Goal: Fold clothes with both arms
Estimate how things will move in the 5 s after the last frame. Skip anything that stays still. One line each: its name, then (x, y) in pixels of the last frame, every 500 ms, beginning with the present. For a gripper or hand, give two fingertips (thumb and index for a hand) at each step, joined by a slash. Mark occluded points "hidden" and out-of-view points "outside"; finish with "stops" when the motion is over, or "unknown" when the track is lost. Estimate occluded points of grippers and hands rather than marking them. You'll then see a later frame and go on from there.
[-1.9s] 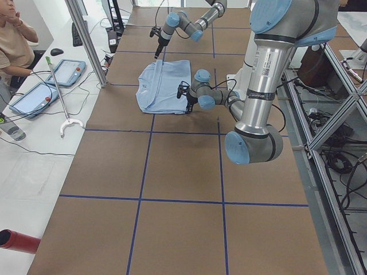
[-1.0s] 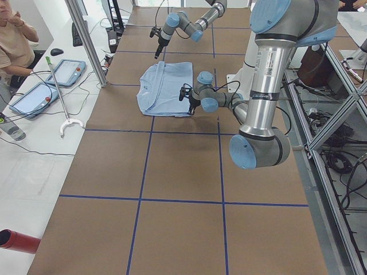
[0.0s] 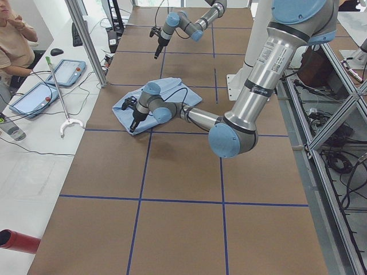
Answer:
light blue shirt: (156, 104) (152, 107) (148, 110) (144, 112) (144, 112) (144, 112) (144, 112) (154, 103) (164, 94) (173, 88) (182, 85)
hand on the left: (32, 71)/(35, 73) (32, 71)/(35, 73) (32, 71)/(35, 73) (32, 71)/(35, 73) (32, 71)/(35, 73) (32, 71)/(35, 73) (32, 72)/(35, 74) (27, 74)/(30, 77) (22, 77)/(25, 81) (17, 77)/(19, 81) (10, 75)/(13, 79)
hand on the right: (14, 16)/(7, 18) (11, 16)/(5, 18) (9, 17)/(3, 17) (10, 20)/(5, 21) (22, 31)/(18, 34) (34, 41)/(32, 45) (39, 43)/(42, 48) (41, 43)/(44, 47) (44, 43)/(47, 47) (43, 44)/(46, 46) (39, 44)/(43, 45)
robot's left gripper: (134, 132)/(134, 131) (109, 135)/(109, 135) (110, 133)/(118, 125) (112, 131)/(121, 122) stops
robot's right gripper: (156, 59)/(159, 52) (156, 58)/(159, 52) (156, 69)/(162, 64) (161, 83)/(166, 78) (164, 87)/(168, 84) (166, 89)/(169, 85) (167, 89)/(169, 86) (167, 86)/(167, 86) (174, 72)/(174, 72) (195, 64)/(195, 64) (209, 67)/(209, 67)

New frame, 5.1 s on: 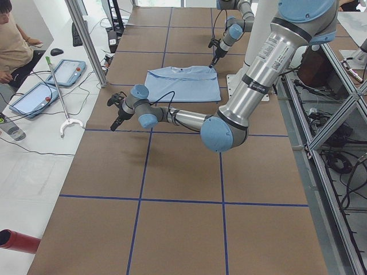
hand on the left: (10, 75)/(13, 79) (19, 69)/(22, 72) (28, 62)/(32, 65) (38, 56)/(42, 58) (43, 53)/(46, 56) (46, 51)/(49, 55) (39, 57)/(42, 60) (31, 62)/(35, 66) (24, 65)/(27, 68) (12, 39)/(13, 38) (3, 17)/(1, 13)
hand on the right: (38, 44)/(43, 45) (39, 44)/(43, 46) (40, 45)/(43, 47) (41, 45)/(43, 49) (44, 46)/(47, 49) (46, 46)/(50, 50) (47, 46)/(51, 49) stops
robot's right gripper: (210, 68)/(210, 67) (212, 70)/(213, 65) (217, 73)/(216, 66) (218, 77)/(216, 71) (216, 77)/(214, 72) (215, 77)/(213, 72) (216, 78)/(214, 73) (217, 78)/(215, 74) (214, 76)/(214, 75) (213, 75)/(213, 75) (212, 73)/(212, 72)

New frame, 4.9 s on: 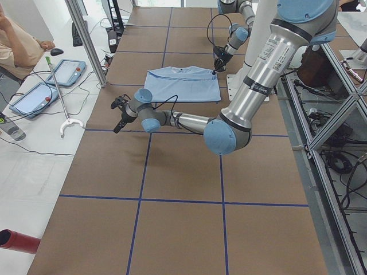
hand on the left: (3, 17)/(1, 13) (3, 18)/(0, 15) (2, 20)/(0, 16) (4, 21)/(1, 17) (10, 21)/(5, 18) (8, 21)/(4, 17) (7, 21)/(2, 17) (6, 21)/(1, 17) (4, 21)/(1, 18) stops
robot's right gripper: (213, 74)/(213, 74) (213, 68)/(213, 68) (219, 69)/(219, 69) (219, 70)/(219, 67) (216, 71)/(214, 65) (213, 74)/(211, 70) (212, 74)/(211, 72) (210, 72)/(210, 72) (209, 69)/(209, 69) (213, 68)/(213, 68) (214, 70)/(214, 68)

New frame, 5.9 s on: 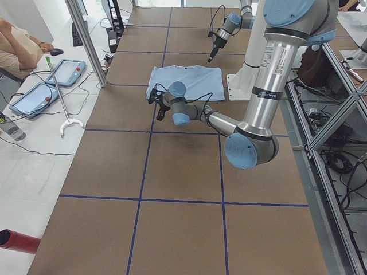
robot's left gripper: (156, 118)/(160, 106) (194, 109)/(194, 96) (213, 105)/(211, 93) (220, 102)/(217, 92) (223, 101)/(220, 92) (225, 101)/(222, 92) (225, 100)/(222, 92) (224, 99)/(222, 92) (224, 99)/(221, 92) (223, 96)/(223, 95) (223, 96)/(223, 96)

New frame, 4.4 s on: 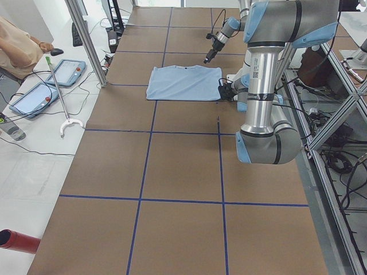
robot's left gripper: (223, 97)/(222, 94) (223, 96)/(223, 95) (223, 96)/(223, 96) (223, 97)/(223, 97) (223, 97)/(223, 96) (223, 97)/(223, 96) (223, 94)/(223, 93) (226, 77)/(226, 77) (226, 64)/(226, 64) (205, 68)/(205, 67) (187, 78)/(187, 78)
robot's right gripper: (204, 64)/(207, 63) (205, 66)/(210, 64) (208, 70)/(213, 67) (210, 71)/(215, 68) (210, 73)/(214, 70) (211, 73)/(213, 72) (210, 70)/(211, 70) (212, 61)/(212, 61) (213, 54)/(213, 54) (200, 60)/(200, 60) (185, 63)/(185, 63)

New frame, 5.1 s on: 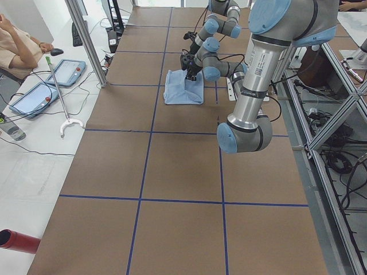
robot's left gripper: (186, 79)/(186, 79) (178, 86)/(178, 86) (177, 89)/(177, 88) (177, 88)/(177, 87) (175, 91)/(175, 80) stops
robot's right gripper: (184, 64)/(184, 64) (176, 68)/(177, 68) (175, 68)/(175, 68) (173, 69)/(175, 68) (176, 71)/(180, 66) (185, 79)/(185, 71) (186, 81)/(185, 72) (181, 80)/(181, 71) (171, 79)/(171, 70) (163, 75)/(165, 67) (174, 78)/(176, 71)

